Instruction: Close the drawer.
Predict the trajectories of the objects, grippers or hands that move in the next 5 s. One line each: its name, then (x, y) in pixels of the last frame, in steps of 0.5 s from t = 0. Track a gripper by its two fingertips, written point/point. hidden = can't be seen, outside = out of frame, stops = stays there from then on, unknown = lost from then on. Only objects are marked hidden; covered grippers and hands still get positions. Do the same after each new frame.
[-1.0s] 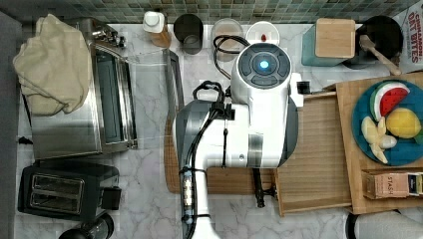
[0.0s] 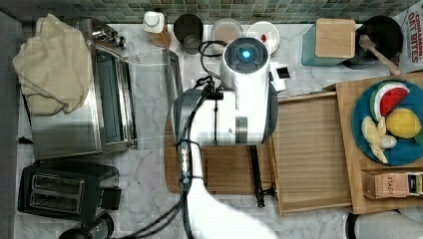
wooden drawer with black handle: (308, 154) (308, 154) (308, 154) (308, 154) (309, 154) (311, 153) (316, 153) (342, 150) (364, 148) (379, 146) (379, 146)
gripper: (243, 110)/(238, 107) (233, 101)/(228, 99) (231, 132)/(225, 131) (233, 143)/(228, 143) (235, 147)/(230, 146) (249, 148)/(243, 148) (253, 147)/(249, 148) (275, 141)/(270, 142) (315, 137)/(309, 138) stops

